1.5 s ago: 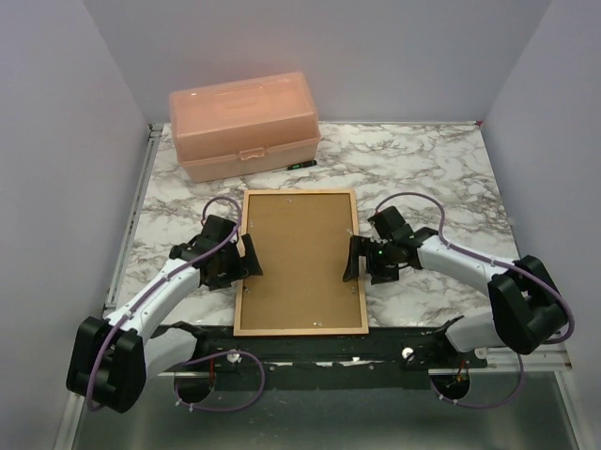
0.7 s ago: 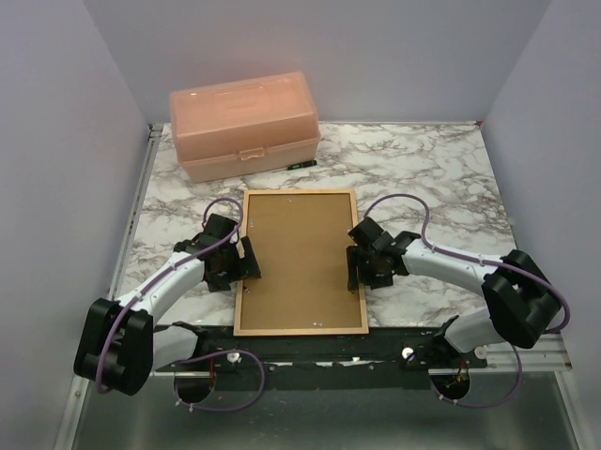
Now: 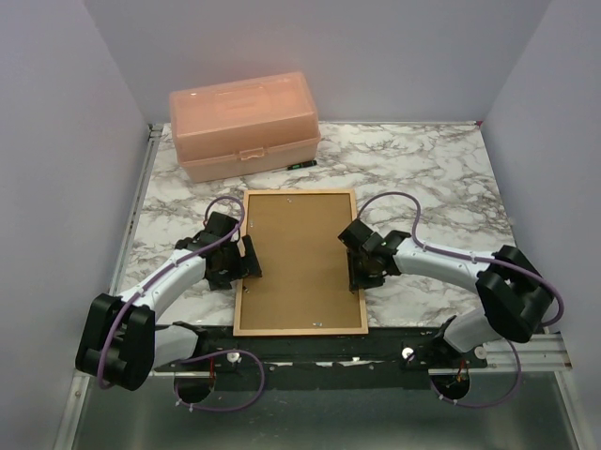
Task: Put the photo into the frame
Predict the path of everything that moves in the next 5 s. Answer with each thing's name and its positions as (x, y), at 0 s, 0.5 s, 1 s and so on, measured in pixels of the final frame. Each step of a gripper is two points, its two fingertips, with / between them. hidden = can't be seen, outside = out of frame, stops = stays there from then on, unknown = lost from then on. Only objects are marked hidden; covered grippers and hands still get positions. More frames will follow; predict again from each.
wooden picture frame: (300, 260) (300, 260) (300, 260) (300, 260) (314, 256) (316, 256) (316, 256) (316, 256) (316, 256) (317, 256) (324, 267)
robot's left gripper: (232, 285)/(260, 274) (232, 284)/(261, 274) (233, 284)/(261, 274) (238, 282)/(266, 274) (255, 281)/(282, 277) (250, 285)/(276, 280) (253, 286)/(268, 284) (258, 286)/(261, 285) (255, 285)/(266, 284) (258, 283)/(282, 279) (265, 291)/(289, 287)
robot's right gripper: (353, 287)/(364, 286) (356, 287)/(365, 286) (358, 286)/(365, 286) (347, 286)/(376, 283) (355, 281)/(387, 285) (351, 280)/(382, 284) (351, 280)/(382, 284) (351, 281)/(382, 284) (351, 280)/(382, 284) (350, 281)/(381, 285) (359, 295)/(389, 300)

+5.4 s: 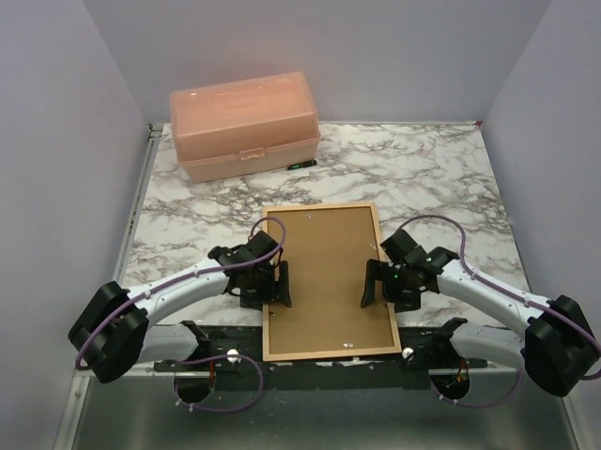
robot's left gripper: (265, 308)/(290, 305) (264, 281)/(295, 278) (248, 287)/(277, 283) (251, 285)/(279, 281) (254, 285)/(281, 281) (261, 287)/(286, 282) (265, 295)/(289, 292) (263, 296)/(292, 291) (254, 267)/(281, 260) (257, 244)/(277, 240) (259, 239)/(273, 237)
robot's right gripper: (362, 304)/(393, 310) (358, 283)/(390, 289) (363, 245)/(393, 251) (370, 244)/(384, 246) (377, 244)/(382, 245) (361, 254)/(387, 260) (361, 268)/(387, 276) (363, 273)/(390, 283) (361, 270)/(388, 281) stops

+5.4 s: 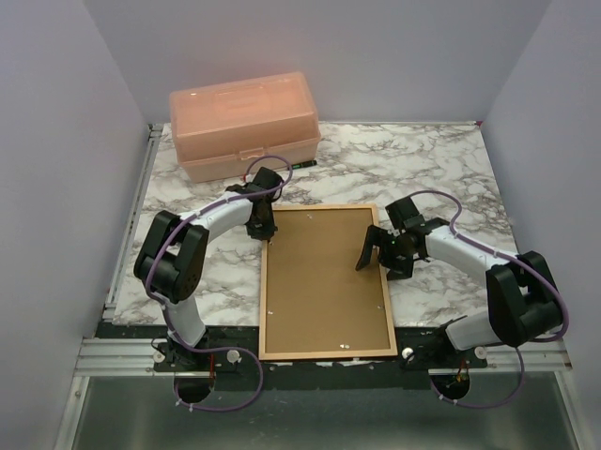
wooden picture frame: (324, 278) (324, 278) (324, 278) (323, 279) (318, 273) (313, 262) (314, 260) (314, 260) (312, 259) stops
robot's left gripper: (264, 238)/(267, 238) (265, 238)/(267, 238) (255, 241)/(279, 238) (261, 289)/(285, 285) (261, 291)/(284, 287) (273, 312)/(297, 307) (302, 308)/(325, 304) (304, 283)/(325, 279) (241, 256)/(264, 245) (211, 263)/(237, 250) (205, 266)/(231, 254)
robot's right gripper: (358, 267)/(386, 277) (358, 267)/(386, 277) (358, 266)/(386, 276) (358, 276)/(385, 287) (350, 271)/(379, 280) (327, 219)/(354, 225) (330, 215)/(359, 219) (363, 254)/(394, 262) (371, 275)/(399, 285) (382, 275)/(386, 276) (386, 268)/(390, 269)

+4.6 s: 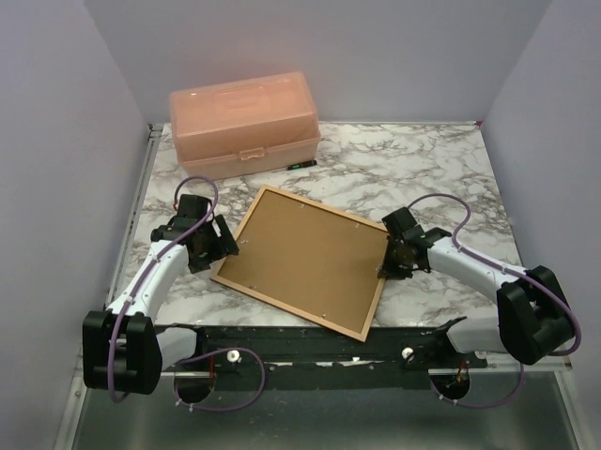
wooden picture frame: (308, 259) (309, 256) (309, 255) (317, 256) (320, 259) (319, 260) (318, 261) (318, 261) (315, 257) (314, 256) (321, 260)
robot's left gripper: (210, 265)/(235, 252) (205, 269)/(231, 256) (218, 267)/(241, 255) (234, 281)/(256, 272) (237, 297)/(257, 285) (233, 300)/(262, 284) (229, 284)/(258, 270) (228, 282)/(258, 269) (229, 283)/(258, 270) (230, 283)/(258, 271) (241, 294)/(270, 285)
robot's right gripper: (383, 275)/(386, 276) (385, 266)/(389, 267) (366, 263)/(394, 270) (369, 258)/(396, 263) (369, 255)/(398, 259) (367, 252)/(397, 258) (372, 242)/(398, 250) (380, 242)/(395, 246) (391, 244)/(392, 244) (378, 239)/(402, 246) (374, 251)/(400, 260)

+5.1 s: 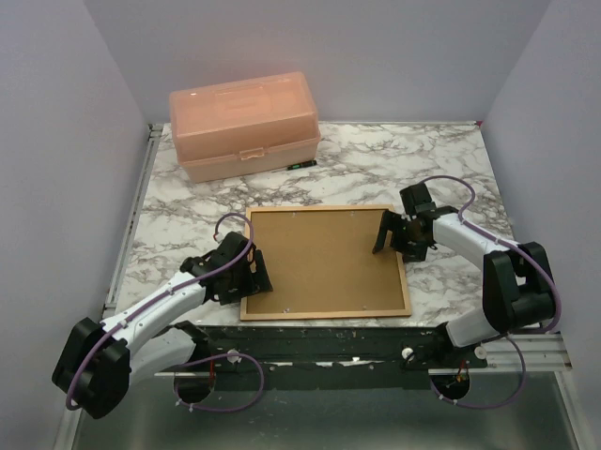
wooden picture frame: (323, 261) (324, 262) (325, 262) (325, 262) (325, 262) (325, 262) (324, 263) (322, 264) (320, 265) (315, 260) (302, 247)
robot's left gripper: (243, 297)/(271, 288) (238, 300)/(269, 290) (234, 284)/(262, 277) (243, 274)/(260, 271) (246, 272)/(256, 270) (248, 272)/(252, 271) (248, 273)/(250, 273) (240, 272)/(266, 265) (239, 298)/(266, 289) (237, 295)/(265, 286) (224, 277)/(252, 268)
robot's right gripper: (374, 250)/(401, 260) (376, 248)/(404, 257) (375, 251)/(404, 261) (375, 252)/(404, 262) (375, 252)/(403, 262) (375, 252)/(403, 262) (374, 252)/(403, 262) (376, 258)/(404, 270) (375, 269)/(401, 285) (370, 263)/(396, 278) (352, 244)/(378, 257)

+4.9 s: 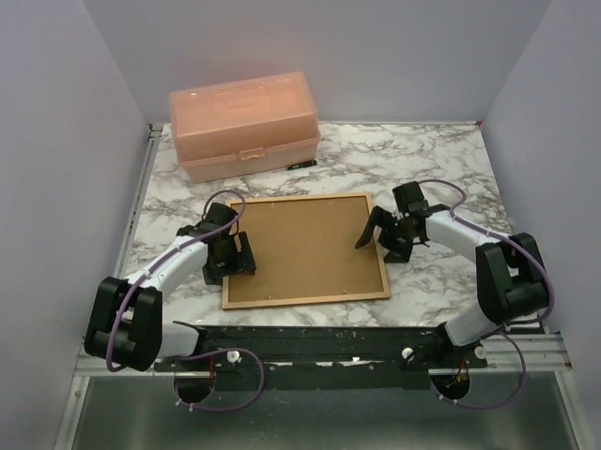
wooden picture frame: (303, 247) (296, 245) (295, 245) (298, 245) (301, 245) (296, 238) (291, 233) (285, 238) (276, 235) (267, 226) (260, 222)
robot's left gripper: (227, 281)/(254, 272) (216, 263)/(248, 251) (224, 256)/(254, 246) (249, 263)/(277, 261) (265, 268)/(294, 278) (280, 261)/(308, 287) (298, 270)/(317, 303) (294, 264)/(305, 285) (288, 267)/(291, 274) (274, 262)/(278, 269) (254, 264)/(259, 271)
robot's right gripper: (356, 246)/(381, 261) (352, 255)/(378, 266) (353, 275)/(379, 285) (359, 293)/(371, 297) (371, 297)/(372, 297) (371, 282)/(373, 282) (369, 272)/(372, 272) (369, 271)/(372, 272) (356, 254)/(374, 259) (359, 221)/(385, 220) (357, 236)/(377, 206)

